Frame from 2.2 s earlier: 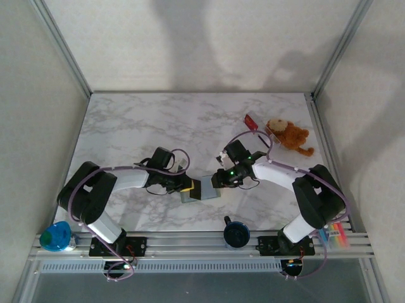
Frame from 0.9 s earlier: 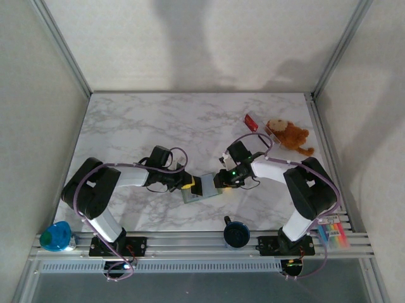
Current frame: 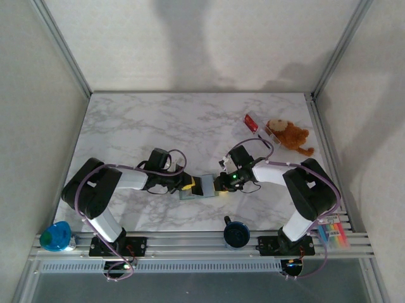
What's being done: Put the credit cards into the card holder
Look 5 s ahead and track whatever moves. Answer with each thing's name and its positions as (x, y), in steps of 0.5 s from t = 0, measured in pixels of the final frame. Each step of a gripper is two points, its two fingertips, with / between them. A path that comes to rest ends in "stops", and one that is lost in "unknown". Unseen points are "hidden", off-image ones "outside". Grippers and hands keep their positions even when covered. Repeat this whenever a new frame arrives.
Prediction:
green card holder with clear sleeves: (199, 187) (197, 187) (197, 186) (197, 186) (197, 186) (196, 187) (195, 187) (193, 186) (190, 184) (187, 184) (187, 184)
black credit card: (197, 186) (196, 186) (196, 185) (196, 185) (194, 185) (194, 185) (193, 190) (191, 188) (187, 185) (185, 183) (185, 183)
robot's left gripper: (194, 184)/(194, 184) (193, 185)/(193, 185) (194, 183)/(194, 183) (193, 182)/(193, 182) (192, 183)/(192, 183) (191, 183)/(191, 183) (191, 189)/(191, 189) (189, 186)/(189, 186) (185, 183)/(185, 183) (183, 181)/(183, 181) (180, 179)/(180, 179)

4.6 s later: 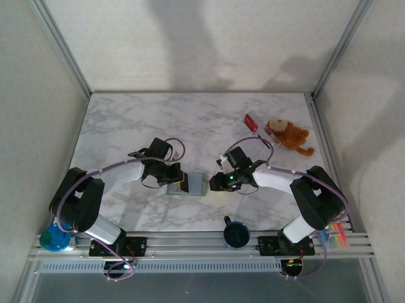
green card holder with clear sleeves: (187, 184) (187, 184) (187, 184) (187, 184) (189, 184) (183, 182) (178, 181) (177, 181) (179, 181) (182, 181) (184, 181)
robot's left gripper: (182, 179)/(182, 179) (181, 179)/(181, 179) (183, 181)/(183, 181) (184, 180)/(184, 180) (186, 182)/(186, 182) (182, 181)/(186, 179) (168, 177)/(177, 173) (155, 174)/(155, 174) (158, 177)/(158, 177) (163, 171)/(163, 171) (170, 174)/(170, 174)
robot's right gripper: (210, 188)/(216, 188) (209, 188)/(215, 188) (209, 187)/(215, 187) (207, 186)/(213, 186) (206, 187)/(213, 187) (206, 185)/(214, 185) (203, 183)/(220, 181) (176, 179)/(196, 172) (172, 178)/(191, 171) (175, 178)/(194, 172) (178, 178)/(197, 174)

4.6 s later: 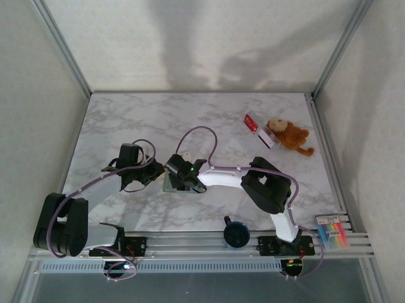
black credit card: (182, 181) (185, 182) (189, 182) (191, 183) (193, 183) (194, 183) (195, 183) (196, 184) (196, 186) stops
robot's left gripper: (165, 171)/(165, 171) (171, 174)/(171, 174) (176, 175)/(176, 175) (177, 176)/(177, 176) (179, 177)/(179, 177) (180, 177)/(180, 177) (182, 177)/(182, 177) (180, 177)/(180, 177) (177, 181)/(177, 181) (169, 181)/(174, 179) (170, 186)/(174, 184)
robot's right gripper: (177, 178)/(196, 172) (179, 178)/(198, 174) (183, 179)/(199, 176) (185, 179)/(200, 176) (187, 177)/(205, 174) (189, 173)/(208, 172) (190, 175)/(209, 174) (195, 176)/(213, 176) (192, 174)/(211, 174) (194, 194)/(204, 195) (194, 193)/(202, 194)

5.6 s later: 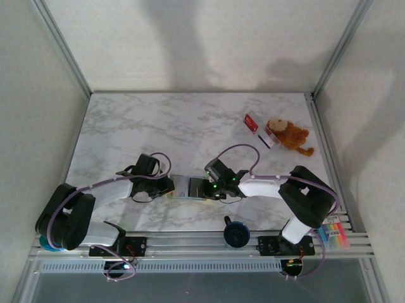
robot's right gripper: (199, 194)/(203, 195) (202, 194)/(205, 194) (201, 193)/(205, 193) (198, 190)/(201, 190) (188, 187)/(195, 187) (185, 186)/(193, 186) (195, 189)/(205, 189) (182, 185)/(199, 181) (183, 192)/(199, 187) (189, 191)/(206, 185) (179, 190)/(198, 184)

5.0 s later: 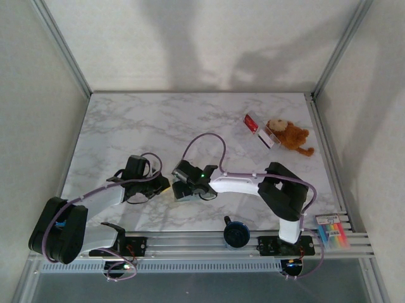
robot's left gripper: (170, 185)/(170, 185) (169, 187)/(169, 187) (177, 185)/(177, 185) (182, 180)/(182, 180) (176, 178)/(177, 177) (179, 182)/(181, 181) (179, 184)/(180, 184) (180, 185)/(180, 185) (178, 183)/(178, 183) (173, 179)/(174, 179) (171, 177)/(171, 177)
robot's right gripper: (179, 190)/(198, 184) (185, 189)/(201, 184) (196, 188)/(212, 183) (211, 182)/(228, 180) (206, 181)/(219, 178) (200, 190)/(211, 189) (197, 191)/(209, 189) (192, 192)/(202, 191) (187, 193)/(196, 192) (174, 192)/(183, 191) (166, 181)/(176, 179)

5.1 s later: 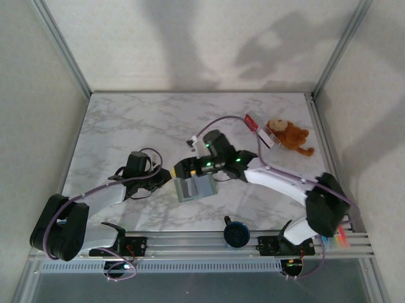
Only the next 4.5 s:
robot's left gripper: (170, 178)/(171, 177) (165, 178)/(169, 175) (178, 178)/(180, 177) (183, 181)/(184, 181) (184, 179)/(184, 179) (182, 180)/(182, 180) (180, 180)/(180, 179) (173, 176)/(174, 176) (177, 179)/(179, 178) (182, 185)/(183, 185)
robot's right gripper: (173, 173)/(185, 170) (215, 164)/(224, 164) (201, 178)/(208, 177) (211, 170)/(222, 170) (200, 191)/(211, 190) (193, 192)/(204, 191) (185, 193)/(195, 191) (176, 191)/(186, 190) (194, 187)/(208, 184) (212, 173)/(225, 172)

